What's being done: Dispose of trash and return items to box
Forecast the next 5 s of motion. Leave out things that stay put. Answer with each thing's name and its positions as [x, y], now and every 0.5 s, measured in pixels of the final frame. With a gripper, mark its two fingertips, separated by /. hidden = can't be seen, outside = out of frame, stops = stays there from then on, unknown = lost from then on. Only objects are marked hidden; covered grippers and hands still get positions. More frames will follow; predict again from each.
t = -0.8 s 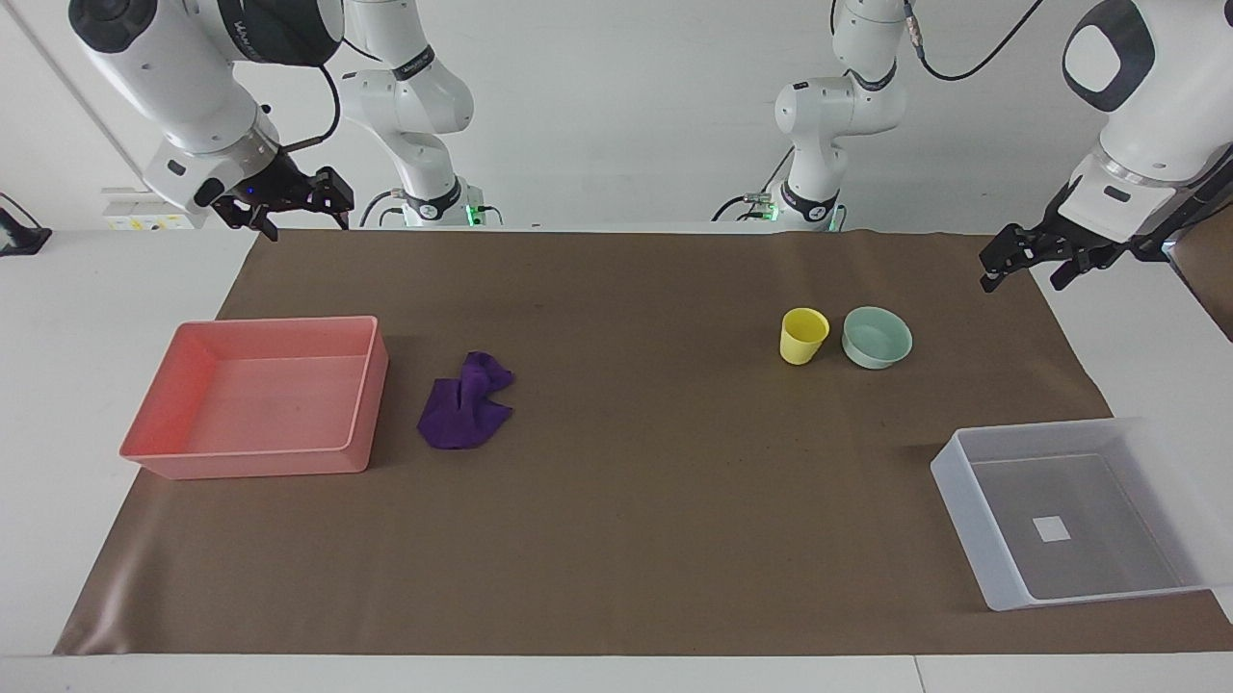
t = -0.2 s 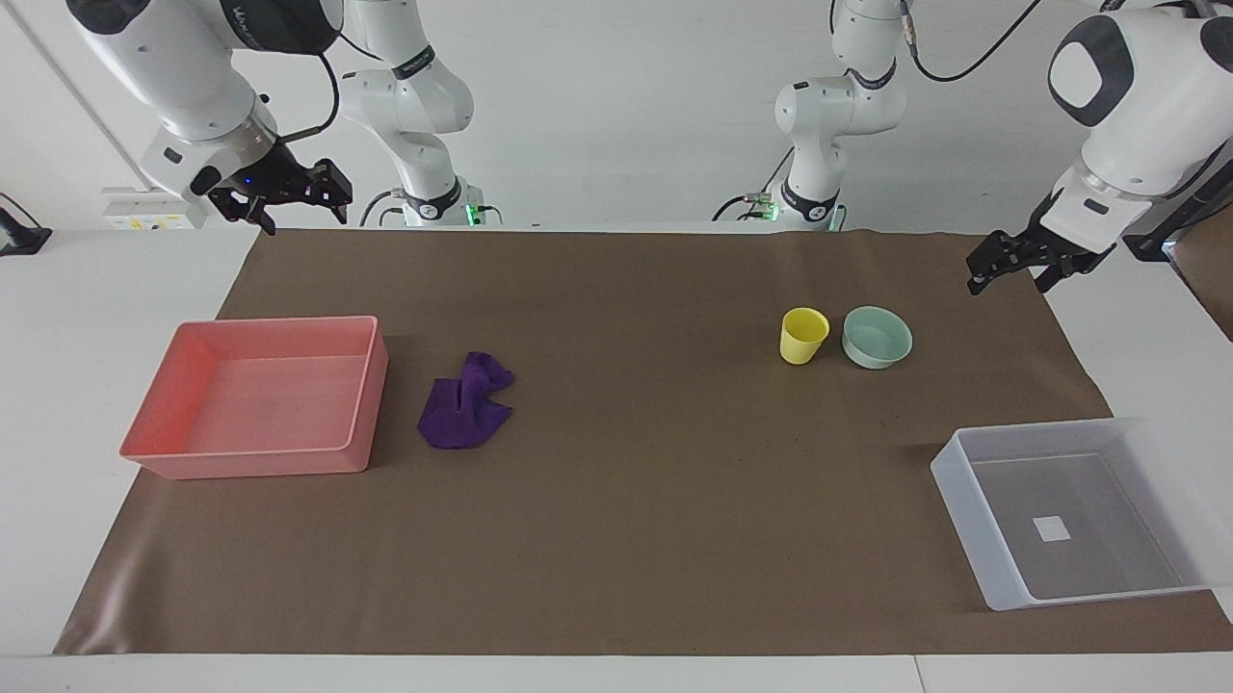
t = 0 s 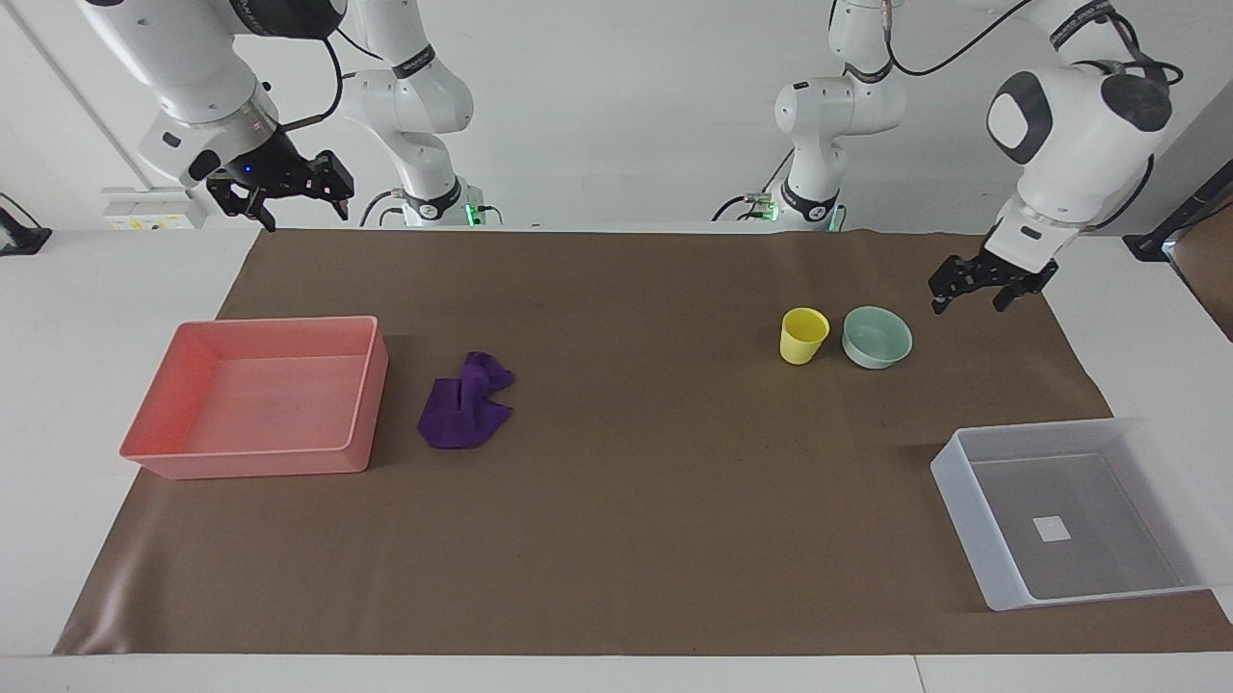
purple cloth: [464, 402] [464, 402] [464, 402] [465, 402] [469, 402] [451, 390] [388, 362] [317, 359] [299, 376] [323, 398] [324, 398]
pale green bowl: [877, 337] [877, 337] [872, 335] [889, 317] [995, 358] [1063, 469] [1059, 508] stops
robot's left gripper: [940, 310]/[996, 308] [875, 327]/[921, 325] [882, 334]/[898, 333] [896, 325]/[898, 325] [1037, 316]/[1039, 316] [1101, 472]/[1102, 471] [1084, 496]/[1090, 492] [1057, 412]/[1100, 395] [854, 329]/[903, 319] [806, 319]/[853, 310] [818, 331]/[830, 329]
robot's right gripper: [275, 226]/[342, 215] [357, 298]/[420, 284] [407, 379]/[462, 364] [450, 409]/[495, 399] [467, 409]/[473, 408] [443, 395]/[448, 394] [376, 358]/[382, 358] [292, 357]/[297, 356] [284, 379]/[289, 379] [292, 382]/[316, 379] [268, 354]/[331, 344]

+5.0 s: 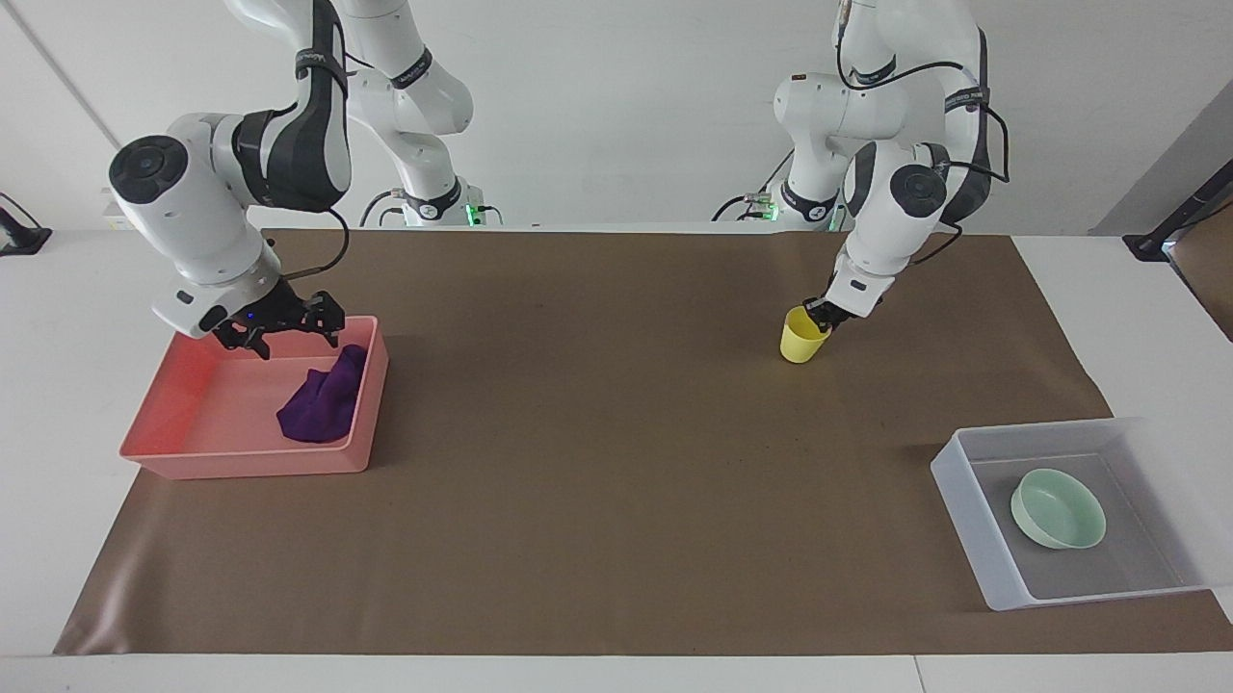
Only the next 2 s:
yellow cup: [803, 333] [843, 339] [1029, 411] [1062, 472] [1064, 502]
robot's left gripper: [819, 331]/[830, 329] [864, 327]/[866, 327] [1051, 381]/[1053, 380] [1083, 463]/[1084, 462] [1070, 484]/[1077, 478]
robot's right gripper: [269, 354]/[331, 343] [272, 318]/[339, 306] [267, 287]/[335, 275] [270, 264]/[340, 253] [281, 266]/[350, 255]

